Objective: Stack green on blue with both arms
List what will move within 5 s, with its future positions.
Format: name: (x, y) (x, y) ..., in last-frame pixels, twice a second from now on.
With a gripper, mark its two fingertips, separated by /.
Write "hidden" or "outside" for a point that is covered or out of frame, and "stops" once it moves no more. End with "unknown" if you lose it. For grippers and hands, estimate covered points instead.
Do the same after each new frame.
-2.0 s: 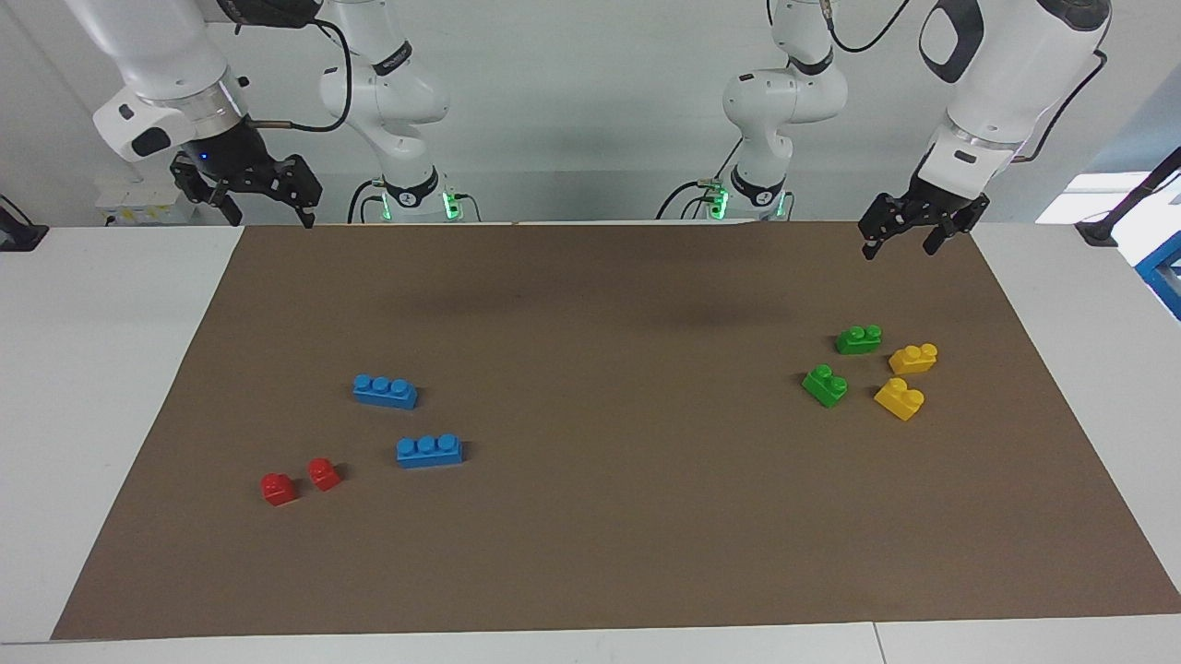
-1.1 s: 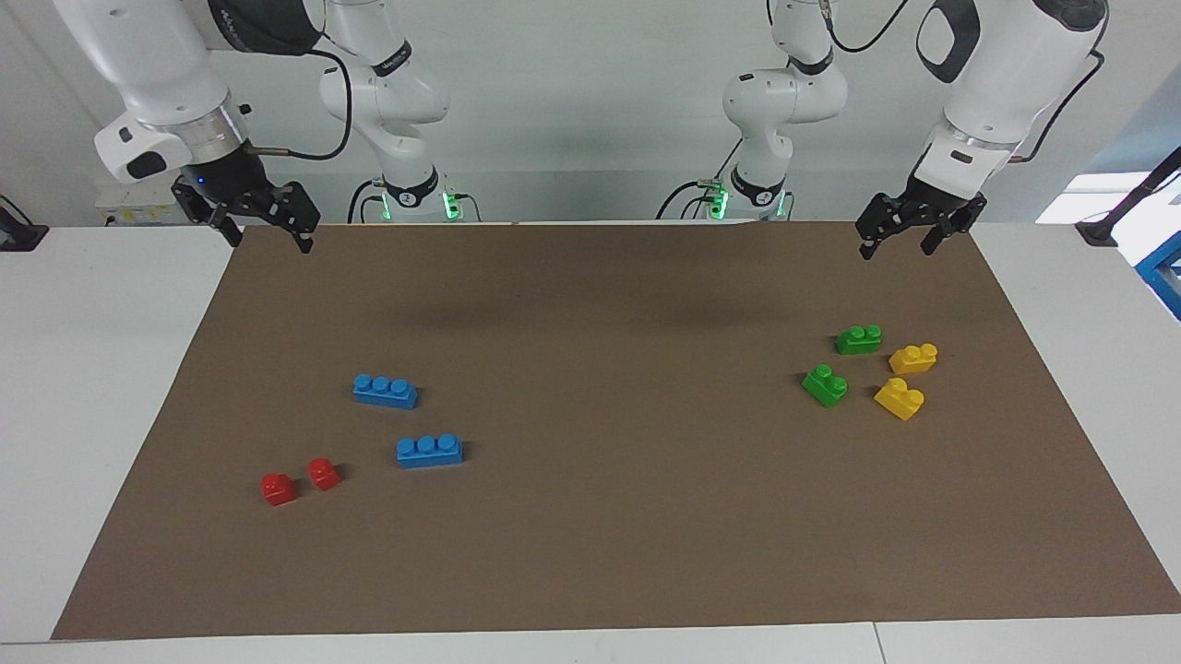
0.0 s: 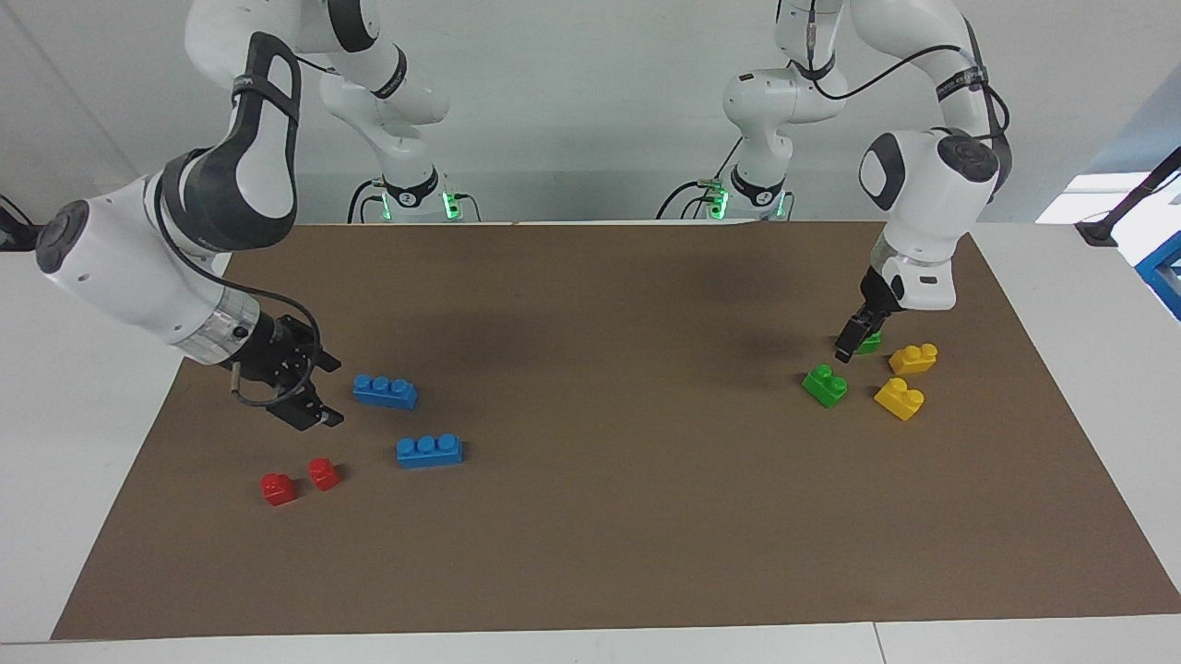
robot's left gripper: (844, 362)/(870, 334) (844, 404)/(865, 374) (838, 413)/(854, 381) (830, 411)/(844, 377) (828, 409)/(844, 374) (832, 415)/(849, 380) (824, 414)/(844, 381) (824, 413)/(843, 383) (826, 407)/(836, 394) (828, 407)/(837, 396) (838, 386)/(846, 374)
robot's right gripper: (337, 372)/(338, 421) (372, 400)/(365, 454) (382, 416)/(374, 471) (381, 427)/(373, 480) (381, 439)/(374, 491) (392, 439)/(385, 490) (399, 429)/(394, 479) (407, 429)/(402, 478) stops

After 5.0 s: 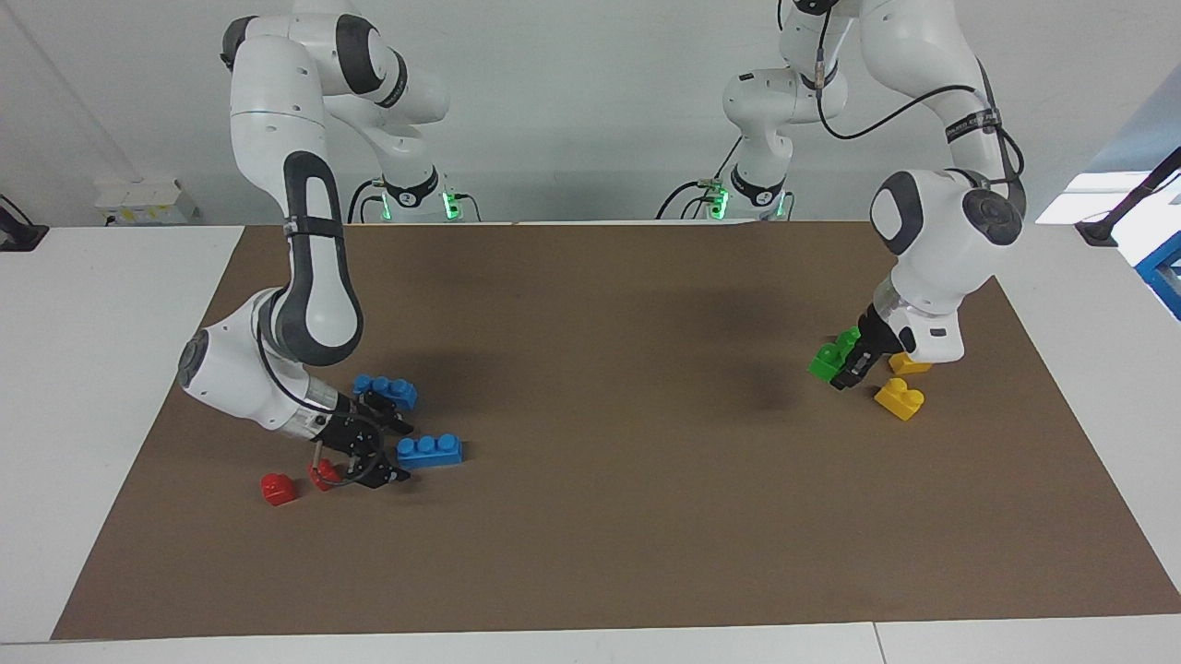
long blue brick: (428, 450) (428, 446) (448, 435) (568, 405) (604, 395) stops
green brick: (832, 363) (780, 339) (749, 326) (743, 326) (738, 325) (710, 334) (670, 349) (634, 364) (621, 373) (614, 377) (612, 381)
robot's left gripper: (838, 386)/(846, 373) (796, 360)/(796, 344) (766, 344)/(763, 327) (761, 343)/(758, 326) (756, 342)/(752, 325) (725, 353)/(723, 337) (685, 366)/(685, 349) (643, 382)/(644, 366) (635, 390)/(635, 374) (627, 392)/(627, 376) (626, 395)/(626, 379)
robot's right gripper: (410, 434)/(406, 477) (411, 448)/(411, 465) (429, 435)/(429, 454) (550, 401)/(548, 421) (603, 389)/(604, 406) (577, 395)/(578, 411) stops

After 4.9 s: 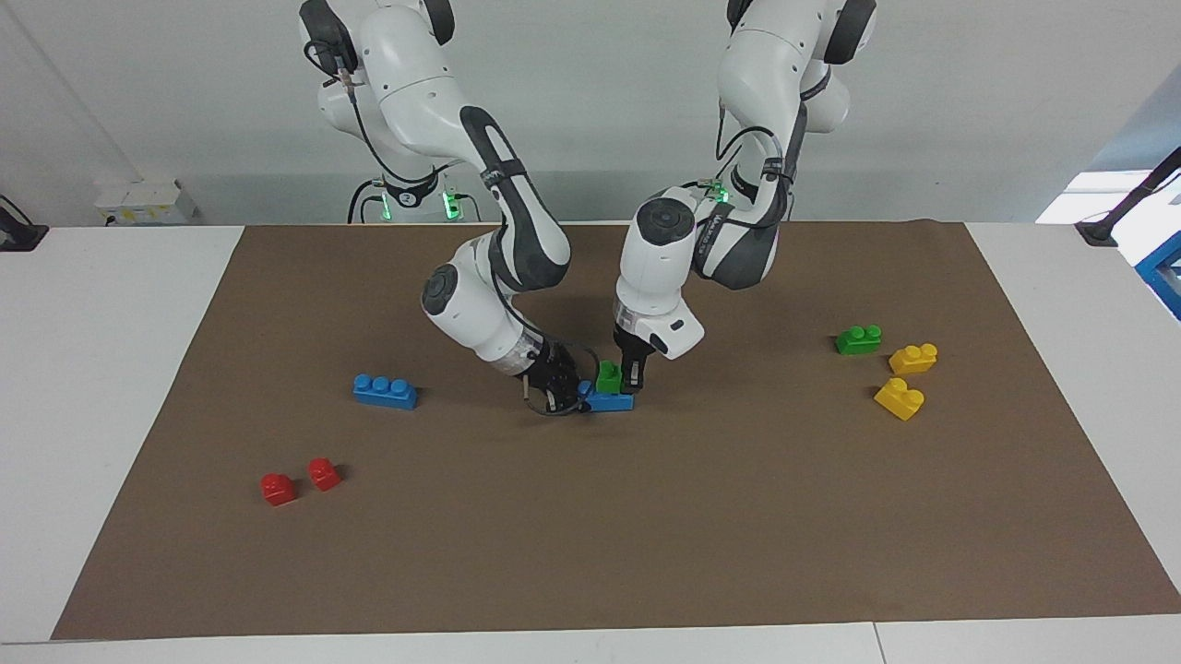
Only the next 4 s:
robot's left gripper: (626, 394)/(627, 378) (625, 399)/(625, 384) (628, 408)/(628, 380) (651, 402)/(655, 361) (745, 405)/(757, 364) (846, 370)/(882, 340) (869, 291)/(925, 280) (860, 262)/(916, 255) (863, 251)/(918, 244)
robot's right gripper: (586, 395)/(587, 411) (586, 396)/(586, 411) (585, 396)/(586, 412) (584, 392)/(585, 414) (577, 379)/(578, 422) (450, 388)/(454, 432) (305, 356)/(336, 382) (255, 285)/(313, 290) (281, 215)/(347, 214)

